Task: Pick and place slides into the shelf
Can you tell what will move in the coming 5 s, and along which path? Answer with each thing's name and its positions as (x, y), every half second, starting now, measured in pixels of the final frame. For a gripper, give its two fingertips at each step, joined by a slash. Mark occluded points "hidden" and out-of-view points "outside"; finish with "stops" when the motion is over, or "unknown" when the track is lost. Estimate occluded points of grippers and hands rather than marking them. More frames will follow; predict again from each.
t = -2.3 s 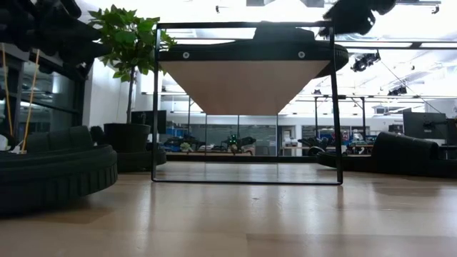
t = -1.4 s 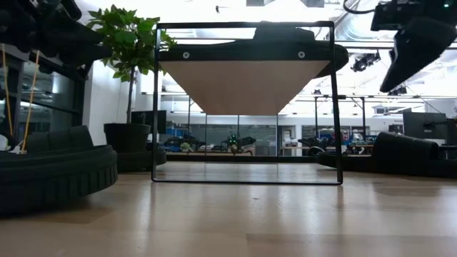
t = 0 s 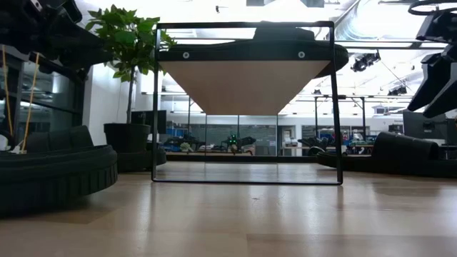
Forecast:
right gripper: (408, 109)/(425, 116) (413, 120)/(430, 130) (418, 130)/(435, 144) (426, 141)/(448, 153) (423, 127)/(438, 141) (422, 127)/(436, 143) (427, 138)/(446, 153) (425, 144)/(445, 157) (418, 145)/(437, 157) (418, 140)/(432, 147) (420, 133)/(428, 135)

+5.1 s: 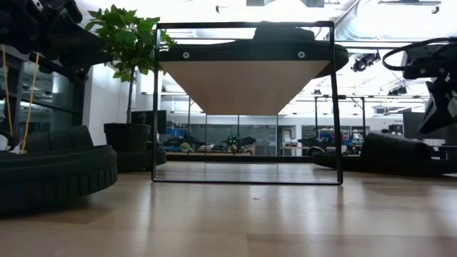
black slide sandal: (388, 157) (388, 157) (388, 157) (386, 157) (385, 157) (384, 154) (381, 137) (379, 121) (373, 106) (360, 92) (340, 70)
left gripper: (114, 56)/(106, 42) (114, 56)/(106, 42) (114, 56)/(106, 42) (114, 57)/(106, 43) (115, 57)/(107, 43) (115, 58)/(108, 44) (115, 58)/(108, 44) (116, 58)/(108, 44) (116, 58)/(109, 44) (116, 55)/(108, 40) (115, 39)/(105, 24)
right gripper: (420, 131)/(427, 133) (431, 140)/(438, 148) (409, 124)/(420, 143) (405, 130)/(418, 148) (402, 136)/(415, 152) (399, 137)/(414, 151) (401, 116)/(416, 131) (403, 96)/(418, 110) (400, 79)/(415, 92) (387, 67)/(399, 79) (367, 50)/(379, 61)

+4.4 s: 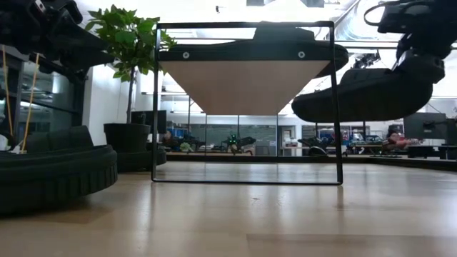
black slide sandal: (363, 96) (344, 74) (311, 27) (291, 4) (263, 1) (258, 1) (255, 1) (251, 1) (239, 2) (221, 4) (223, 3)
left gripper: (116, 58)/(109, 44) (115, 42)/(106, 27) (117, 28)/(107, 19) outside outside outside outside outside outside outside outside
right gripper: (391, 71)/(403, 83) (371, 53)/(383, 65) (342, 10)/(353, 17) outside outside outside outside outside outside (277, 0)/(292, 9) (276, 0)/(291, 7)

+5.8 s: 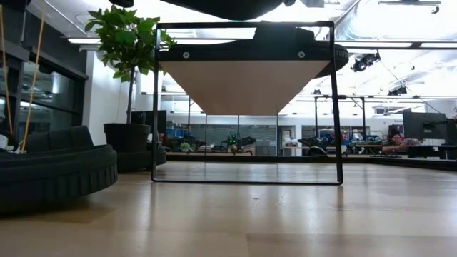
black slide sandal: (225, 2) (223, 3) (220, 4) (223, 3) (218, 8) (213, 13) (214, 24) (221, 45) (225, 55) (226, 56) (229, 61)
left gripper: outside outside outside outside outside outside (184, 38)/(188, 11) (196, 60)/(200, 32) (201, 70)/(204, 42) (202, 71)/(205, 43) (206, 76)/(210, 49)

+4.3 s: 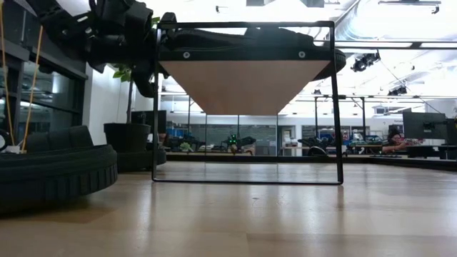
black slide sandal: (224, 54) (228, 59) (231, 64) (232, 68) (234, 72) (235, 74) (235, 75) stops
black slide sandal: (257, 54) (257, 54) (257, 54) (257, 54) (258, 59) (258, 59) (257, 59) (254, 59) (249, 58) stops
wooden shelf with black metal frame: (246, 104) (246, 104) (246, 104) (246, 104) (247, 106) (247, 106) (247, 106) (243, 106) (237, 106) stops
left gripper: (200, 69)/(204, 41) (204, 74)/(208, 47) (208, 79)/(212, 52) (208, 82)/(211, 56) (206, 86)/(211, 60) (205, 89)/(210, 63) (202, 93)/(209, 63) (193, 100)/(201, 75) (179, 109)/(188, 95) (174, 95)/(179, 85) (172, 75)/(172, 67)
right gripper: outside outside outside outside outside outside outside outside (266, 11)/(272, 18) (263, 28)/(270, 33) (260, 48)/(268, 53)

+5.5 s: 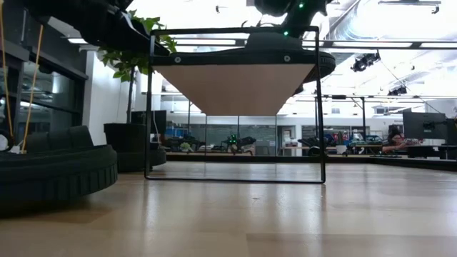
black slide sandal: (232, 76) (236, 76) (236, 76) (236, 75) (235, 70) (236, 69) (236, 69) (236, 69) (235, 65) (236, 62) (237, 60)
black slide sandal: (248, 58) (248, 58) (248, 58) (246, 56) (241, 46) (241, 43) (241, 43) (241, 43) (235, 36) (236, 30) (237, 23)
wooden shelf with black metal frame: (236, 106) (236, 106) (236, 106) (235, 105) (228, 100) (227, 99) (227, 99) (227, 99) (219, 96) (218, 92) (218, 89)
right gripper: (257, 69)/(266, 72) (263, 70)/(272, 74) (260, 69)/(269, 72) (253, 61)/(262, 64) (260, 51)/(269, 55) (261, 48)/(270, 51) (261, 44)/(271, 48) (263, 47)/(272, 51) (264, 44)/(273, 47) (264, 40)/(274, 44) (265, 36)/(274, 40)

